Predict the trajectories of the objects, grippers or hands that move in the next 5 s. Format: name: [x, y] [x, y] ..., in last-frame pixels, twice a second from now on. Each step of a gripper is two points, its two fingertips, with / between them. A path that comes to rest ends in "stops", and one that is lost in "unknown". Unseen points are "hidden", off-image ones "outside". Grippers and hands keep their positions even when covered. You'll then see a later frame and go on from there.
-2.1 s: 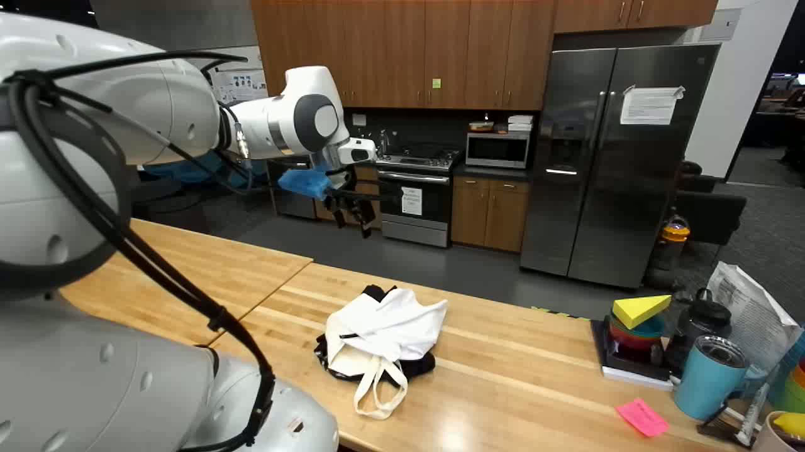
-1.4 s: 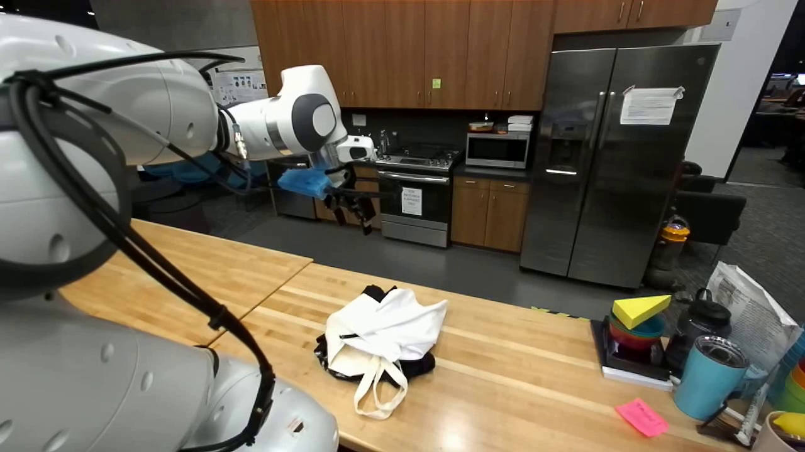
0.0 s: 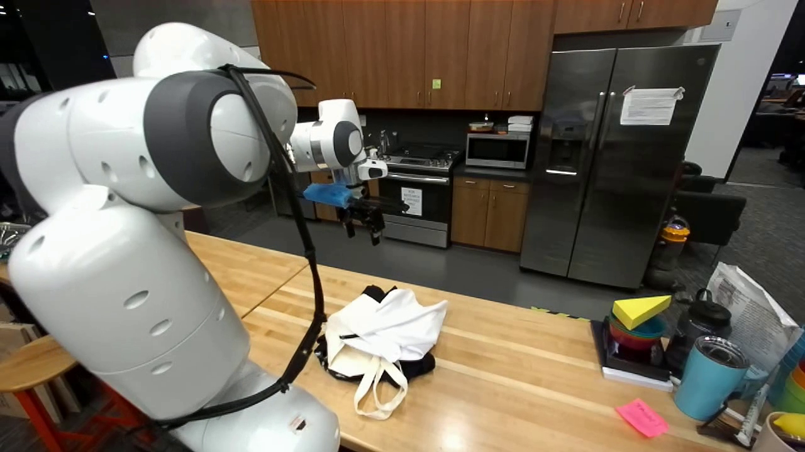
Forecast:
gripper: [376, 245]/[354, 238] [380, 243]/[358, 238] [381, 243]/[359, 239] [381, 251]/[359, 246] [381, 257]/[359, 252] [382, 258]/[360, 253] [382, 258]/[360, 252] [382, 264]/[361, 258] [380, 271]/[359, 265] [379, 271]/[358, 265] [379, 278]/[361, 274]

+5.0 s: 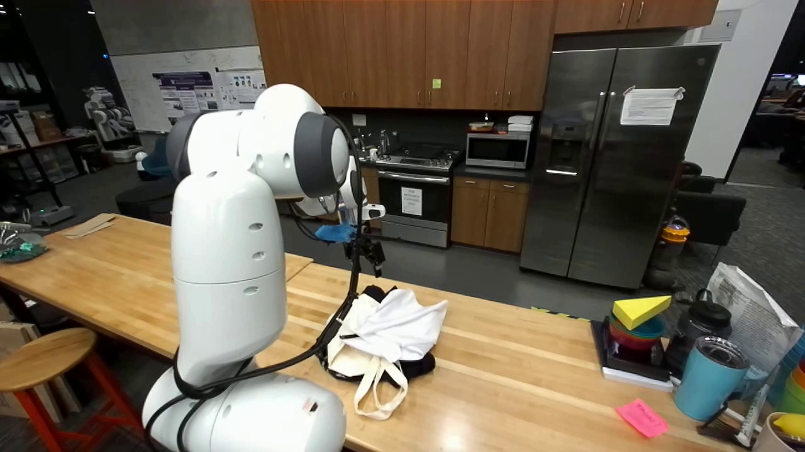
white cloth: [395, 325] [395, 325] [395, 325] [395, 325] [395, 325] [395, 326] [395, 326] [395, 324] [394, 317] [386, 309] [377, 300]
gripper: [379, 278]/[361, 274] [385, 288]/[369, 285] [388, 295]/[374, 294] [391, 300]/[379, 300] [390, 299]/[379, 301] [388, 305]/[383, 306] [387, 308]/[385, 308] [385, 300]/[384, 300] [374, 278]/[374, 278] [355, 260]/[355, 260] [342, 241]/[342, 241]

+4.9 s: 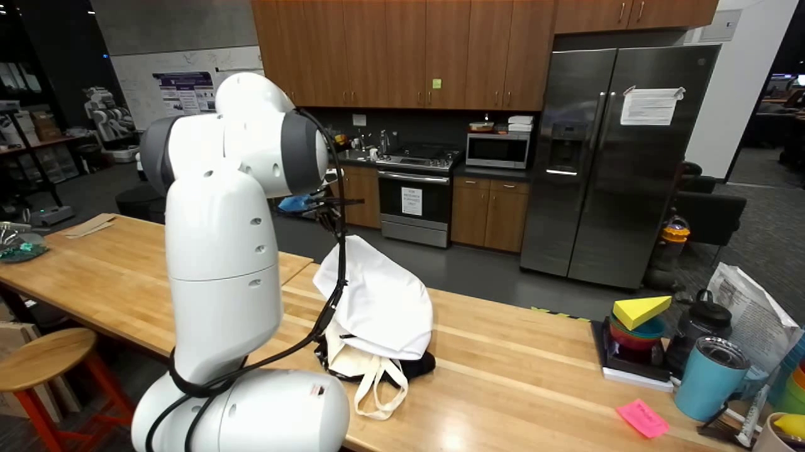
white cloth: [377, 300] [373, 296] [369, 293] [345, 282] [335, 280] [332, 280] [335, 280] [344, 286] [353, 292] [358, 300] [360, 304]
gripper: [344, 243]/[343, 243] [341, 238]/[341, 238] [329, 230]/[329, 230] [287, 204]/[286, 205] [262, 198]/[261, 199] [262, 193]/[262, 194] [265, 196]/[265, 196] [287, 205]/[287, 205] [290, 208]/[288, 209] [288, 218]/[275, 222] [294, 237]/[272, 243]

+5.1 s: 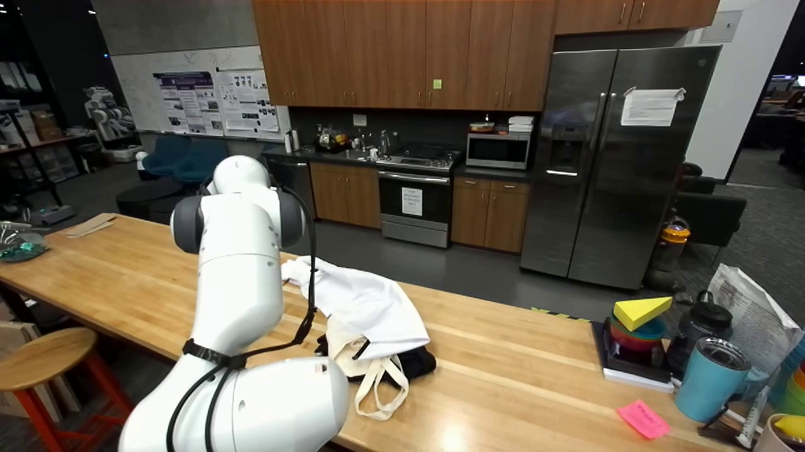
white cloth: [360, 304] [360, 304] [360, 304] [360, 304] [360, 304] [359, 304] [352, 308] [333, 308] [319, 309] [312, 309] [307, 313]
gripper: [295, 241]/[273, 247] [298, 263]/[277, 267] [296, 263]/[274, 270] [296, 265]/[275, 273] [294, 273]/[283, 277] [287, 276]/[287, 276] [257, 272]/[256, 273] [214, 269]/[214, 269] [193, 266]/[193, 266] [185, 263]/[185, 263] [194, 265]/[186, 266]

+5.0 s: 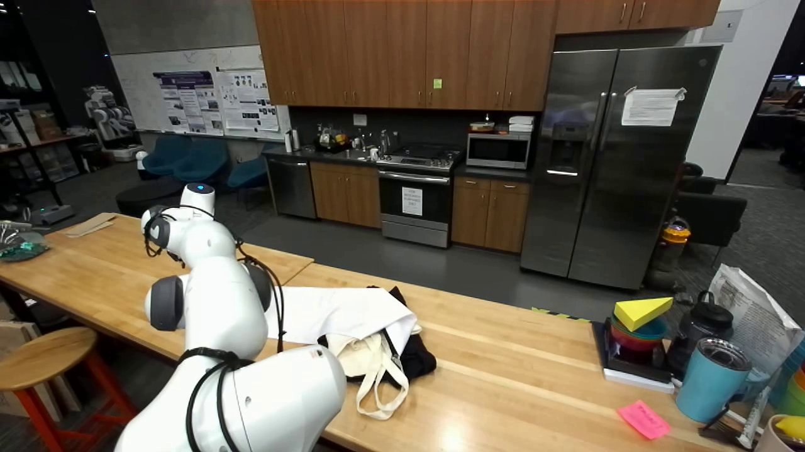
gripper: [194, 265]/[186, 266] [224, 243]/[203, 248] [254, 225]/[232, 234] [308, 222]/[290, 233] [351, 229]/[336, 243] [353, 240]/[343, 257] [345, 236]/[339, 255] [330, 223]/[325, 241] [290, 218]/[283, 236] [275, 221]/[261, 235] [281, 240]/[262, 252]

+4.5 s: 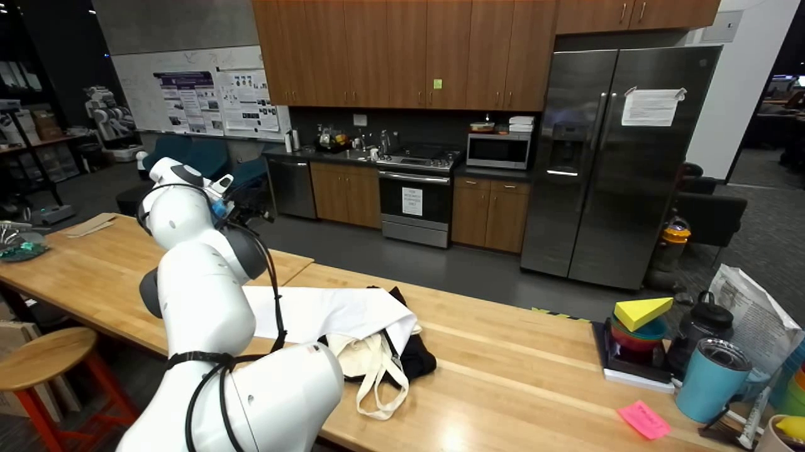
gripper: [275, 222]/[261, 236] [282, 241]/[262, 253] [287, 247]/[267, 259] [301, 249]/[281, 261] [318, 241]/[300, 253] [329, 240]/[312, 252] [333, 241]/[317, 252] [334, 242]/[317, 252] [330, 245]/[313, 254] [325, 257]/[307, 264] [322, 261]/[304, 269]

